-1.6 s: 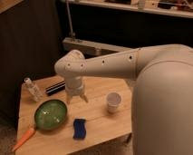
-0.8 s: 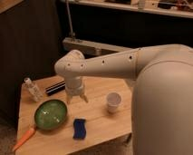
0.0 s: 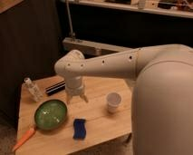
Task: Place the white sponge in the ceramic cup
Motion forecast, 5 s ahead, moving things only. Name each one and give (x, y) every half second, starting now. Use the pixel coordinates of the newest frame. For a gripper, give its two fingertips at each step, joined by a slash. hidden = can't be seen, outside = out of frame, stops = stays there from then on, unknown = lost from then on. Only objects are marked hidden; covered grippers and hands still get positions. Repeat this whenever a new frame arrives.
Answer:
robot's right gripper: (68, 102)/(87, 100) (68, 102)/(87, 100) (68, 102)/(87, 100) (68, 104)/(86, 101) (64, 112)/(83, 108) (66, 116)/(84, 113) (70, 117)/(87, 115) (71, 120)/(88, 118) (71, 122)/(88, 120) (71, 123)/(88, 122) (72, 124)/(85, 123)

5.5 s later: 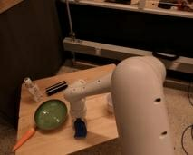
blue and white sponge: (81, 128) (80, 125) (81, 123) (83, 113) (84, 104) (85, 102) (86, 101) (89, 99) (100, 89) (108, 85) (112, 86)
robot's right gripper: (78, 123)/(80, 123) (81, 117)/(82, 117) (81, 116)/(82, 116) (83, 109)/(84, 109) (87, 96)/(88, 95) (87, 95)/(88, 95) (87, 95)/(88, 95) (89, 94)/(90, 94) (102, 81)/(104, 81) (109, 76)/(111, 76) (113, 77)/(114, 77)

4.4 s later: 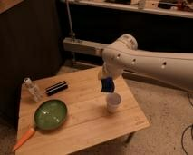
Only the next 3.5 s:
blue and white sponge: (108, 85) (111, 86) (114, 86) (115, 89) (115, 91) (116, 94) (117, 96) (116, 98)
robot's right gripper: (108, 77)/(110, 77) (112, 77)/(113, 77) (115, 78)/(116, 78) (115, 82)/(116, 82) (115, 84)/(116, 84) (114, 85)/(118, 85) (107, 88)/(124, 86) (105, 89)/(126, 86)

